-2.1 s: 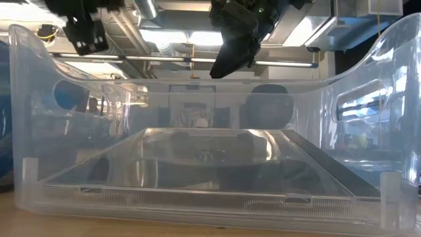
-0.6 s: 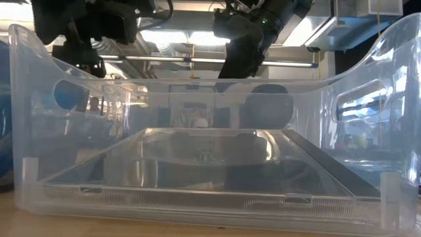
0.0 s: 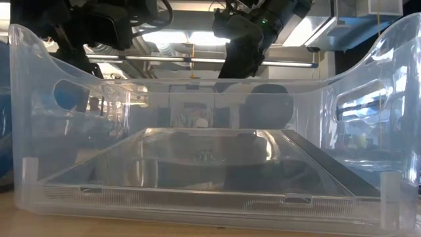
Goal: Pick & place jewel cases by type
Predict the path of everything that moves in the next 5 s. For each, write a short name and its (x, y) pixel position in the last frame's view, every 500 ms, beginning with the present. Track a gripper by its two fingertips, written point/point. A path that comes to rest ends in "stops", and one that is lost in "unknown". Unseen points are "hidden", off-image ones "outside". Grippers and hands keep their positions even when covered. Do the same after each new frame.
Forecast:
clear plastic bin: (218, 140) (218, 140) (218, 140) (218, 140) (224, 140) (233, 140) stops
clear jewel case with black spine: (210, 169) (210, 169) (210, 169) (210, 169) (216, 169) (225, 169) stops
dark blue bin: (16, 125) (16, 125) (13, 125) (17, 129) (24, 136) (28, 138) stops
translucent blue plastic sleeve: (20, 115) (20, 115) (20, 113) (37, 71) (49, 53) (45, 74) (38, 104) (32, 123) stops
robot's left gripper: (34, 79)/(12, 51) (23, 73)/(8, 55) (13, 59)/(7, 50) (61, 33)/(56, 25) (52, 18)/(49, 10) (36, 30)/(32, 21) (35, 45)/(28, 34) (102, 43)/(100, 32) (171, 60)/(170, 57) (202, 70)/(200, 65) (195, 74)/(193, 69)
robot's right gripper: (216, 86)/(218, 88) (216, 86)/(218, 88) (216, 86)/(218, 88) (217, 86)/(218, 88) (219, 88)/(220, 90) (219, 88)/(220, 90) (222, 90)/(223, 92) (238, 93)/(238, 94) (296, 103)/(294, 105) (331, 138)/(324, 138) (330, 148)/(322, 148)

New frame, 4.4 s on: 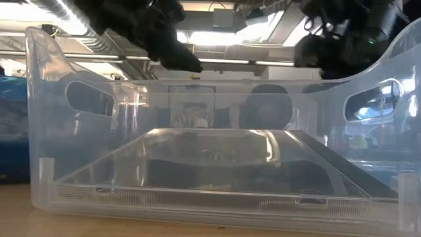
robot's left gripper: (202, 69)/(200, 63) (195, 74)/(193, 69) (195, 77)/(193, 73) (195, 97)/(193, 93) (194, 106)/(193, 102) (191, 112)/(190, 107) (189, 115)/(186, 113) (187, 116)/(184, 122) (186, 118)/(181, 125) (187, 115)/(182, 123) (187, 124)/(182, 132)
robot's right gripper: (325, 132)/(318, 133) (330, 144)/(322, 144) (313, 164)/(306, 162) (257, 160)/(254, 158) (217, 152)/(218, 150) (203, 129)/(204, 128) (240, 136)/(241, 136) (231, 127)/(233, 129) (248, 105)/(251, 110) (273, 114)/(276, 120) (272, 121)/(282, 130)

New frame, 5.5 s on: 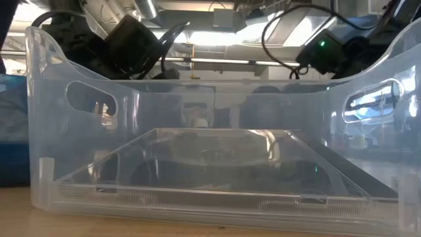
dark blue bin: (25, 138) (25, 138) (25, 138) (25, 138) (25, 138) (25, 138) (21, 130) stops
translucent blue plastic sleeve: (29, 123) (29, 123) (29, 123) (29, 123) (29, 123) (29, 123) (21, 129) stops
translucent blue plastic sleeve: hidden hidden hidden hidden hidden hidden (238, 125) (228, 119) (221, 115) (216, 113) (212, 111)
robot's left gripper: (195, 149)/(189, 159) (194, 152)/(189, 163) (195, 151)/(189, 162) (195, 152)/(189, 162) (195, 152)/(190, 162) (193, 149)/(187, 159) (193, 112)/(186, 113) (196, 95)/(194, 81) (199, 92)/(199, 77) (197, 89)/(198, 77) (203, 84)/(204, 73)
robot's right gripper: (274, 143)/(286, 151) (270, 150)/(283, 162) (271, 141)/(281, 159) (271, 144)/(282, 166) (273, 143)/(278, 159) (274, 145)/(277, 154) (269, 138)/(270, 146) (257, 128)/(257, 136) (246, 116)/(245, 123) stops

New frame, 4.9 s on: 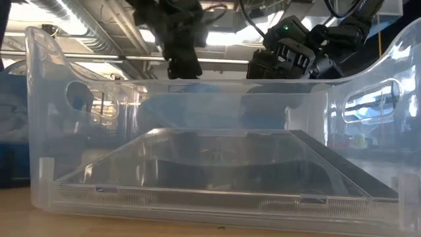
translucent blue plastic sleeve: (212, 111) (212, 110) (212, 109) (211, 108) (209, 107) (202, 99) (176, 83) (141, 58) (105, 32) (69, 5) (39, 13)
robot's left gripper: (198, 84)/(199, 74) (213, 88)/(214, 76) (212, 92)/(212, 79) (211, 89)/(210, 76) (210, 84)/(210, 81) (202, 70)/(202, 67) (172, 50)/(172, 48) (113, 5)/(112, 0) (72, 1)/outside outside outside
robot's right gripper: (245, 114)/(244, 121) (246, 114)/(244, 121) (245, 113)/(243, 120) (244, 112)/(242, 119) (244, 111)/(242, 118) (245, 90)/(243, 97) (258, 84)/(257, 89) (253, 81)/(254, 85) (252, 79)/(253, 85) (251, 78)/(253, 84) (247, 73)/(249, 79)

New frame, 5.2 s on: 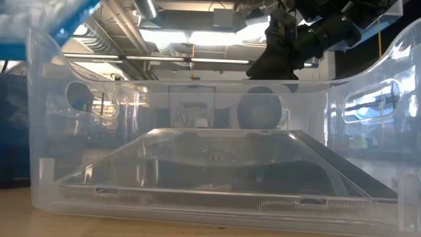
translucent blue plastic sleeve: (18, 130) (17, 140) (18, 145) stops
translucent blue plastic sleeve: (32, 21) (32, 42) (41, 44) (45, 57) (39, 71) (33, 87) (28, 108) stops
robot's left gripper: outside outside outside outside outside outside (42, 37)/(36, 20) (36, 72)/(37, 60) (4, 86)/(6, 77) outside (21, 63)/(24, 47)
robot's right gripper: (246, 73)/(248, 79) (242, 65)/(244, 71) (242, 64)/(244, 71) (242, 64)/(244, 71) (242, 65)/(244, 71) (242, 65)/(244, 71) (242, 65)/(244, 71) (243, 66)/(243, 70) (243, 68)/(243, 73) (238, 91)/(239, 94) (239, 92)/(240, 95)

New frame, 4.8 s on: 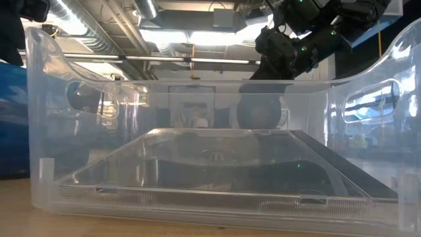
translucent blue plastic sleeve: (24, 108) (24, 108) (24, 108) (23, 108) (23, 108) (23, 108) (23, 108) (23, 108) (23, 108) (24, 107) (29, 92)
robot's left gripper: (20, 64)/(23, 49) (15, 62)/(18, 45) outside outside outside (11, 60)/(11, 60) (22, 67)/(22, 52) (1, 74)/(9, 51) (6, 84)/(15, 65) (4, 76)/(8, 65) (4, 66)/(5, 60)

